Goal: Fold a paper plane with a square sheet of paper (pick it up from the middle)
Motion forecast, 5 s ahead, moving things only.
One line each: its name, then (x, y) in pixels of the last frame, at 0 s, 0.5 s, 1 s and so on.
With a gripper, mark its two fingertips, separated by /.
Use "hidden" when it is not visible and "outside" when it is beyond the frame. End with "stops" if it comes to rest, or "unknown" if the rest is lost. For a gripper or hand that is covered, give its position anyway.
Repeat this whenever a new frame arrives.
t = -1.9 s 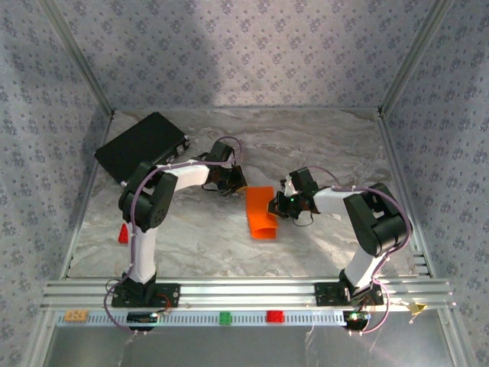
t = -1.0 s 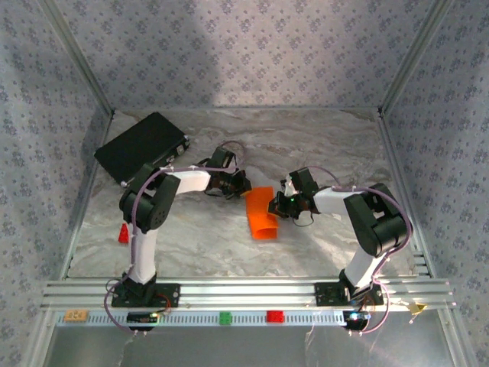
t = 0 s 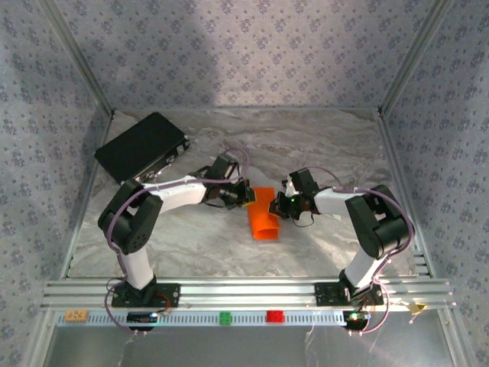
robot's left gripper: (254, 200)/(254, 200) (258, 212)/(258, 212) (258, 217)/(258, 217) (253, 221)/(253, 221) (256, 219)/(256, 219) (253, 227)/(253, 227) (255, 226)/(255, 226) (254, 232)/(254, 232) (250, 239)/(250, 239) (248, 233)/(248, 233) (254, 215)/(254, 215)

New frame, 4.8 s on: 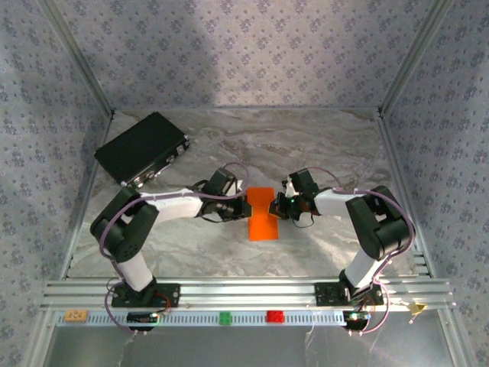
robot's left gripper: (251, 215)/(251, 215) (253, 218)/(253, 218) (254, 198)/(254, 198) (253, 204)/(253, 204) (255, 190)/(255, 190) (254, 192)/(254, 192) (255, 192)/(255, 192) (255, 192)/(255, 192) (255, 192)/(255, 192) (255, 192)/(257, 191) (245, 176)/(262, 168)
robot's right gripper: (270, 212)/(270, 212) (270, 212)/(270, 213) (270, 213)/(270, 213) (270, 213)/(270, 213) (270, 212)/(271, 213) (270, 211)/(274, 213) (277, 221)/(285, 226) (273, 226)/(279, 230) (268, 219)/(274, 223) (272, 218)/(273, 219) (271, 213)/(271, 213)

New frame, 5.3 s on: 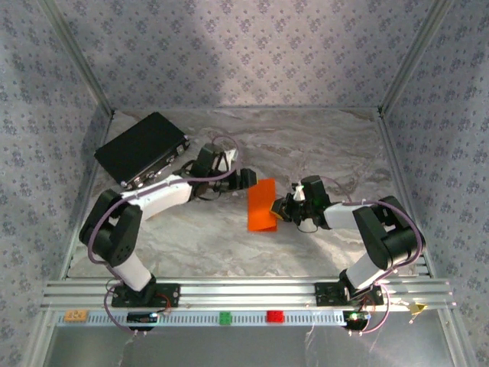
robot's left gripper: (242, 184)/(256, 181) (254, 207)/(266, 210) (259, 216)/(274, 230) (262, 218)/(277, 235) (265, 220)/(270, 227) (268, 222)/(268, 222) (270, 216)/(270, 216) stops
robot's right gripper: (270, 209)/(271, 211) (270, 209)/(272, 210) (271, 210)/(272, 210) (271, 209)/(272, 209) (272, 209)/(272, 210) (282, 203)/(285, 207) (288, 207)/(290, 209) (275, 221)/(275, 221) (279, 220)/(280, 220) (275, 214)/(275, 214) (273, 214)/(273, 214)

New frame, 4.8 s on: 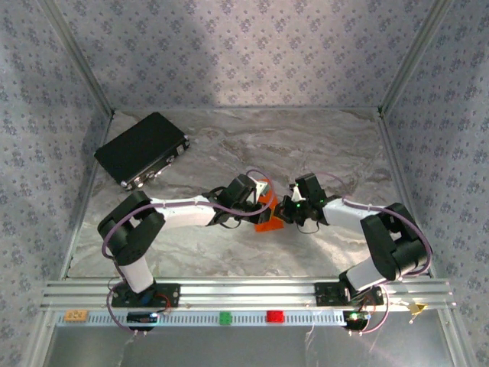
robot's left gripper: (268, 214)/(270, 215) (266, 215)/(269, 215) (267, 213)/(267, 213) (264, 209)/(264, 209) (259, 210)/(259, 210) stops

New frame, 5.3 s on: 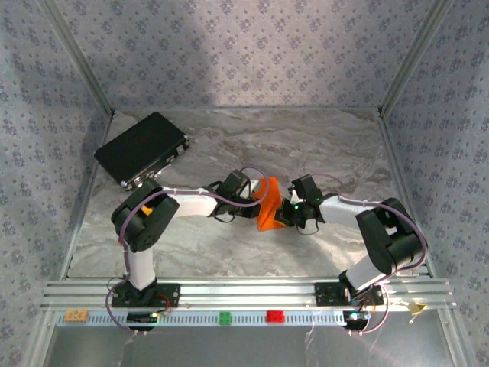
robot's right gripper: (276, 219)/(276, 220) (276, 219)/(276, 219) (276, 219)/(277, 219) (277, 219)/(277, 219) (277, 219)/(277, 219) (278, 216)/(278, 216) (271, 205)/(271, 206) (268, 206)/(268, 207) (272, 208)/(272, 208) (276, 205)/(277, 205) (282, 197)/(282, 197)

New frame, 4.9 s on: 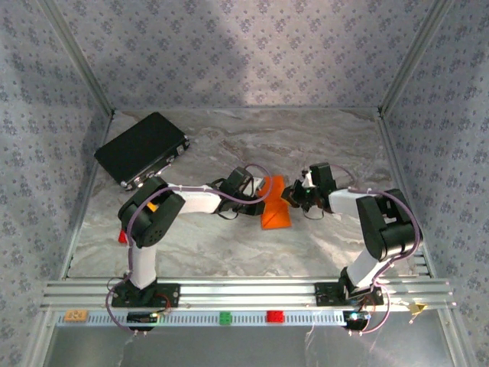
robot's left gripper: (263, 210)/(263, 210) (263, 210)/(263, 210) (264, 210)/(264, 210) (262, 209)/(264, 209) (263, 199)/(266, 199) (278, 214)/(279, 214) (278, 217)/(279, 217) (275, 221)/(275, 221) (267, 228)/(267, 228) (269, 223)/(269, 223) (273, 218)/(273, 218)

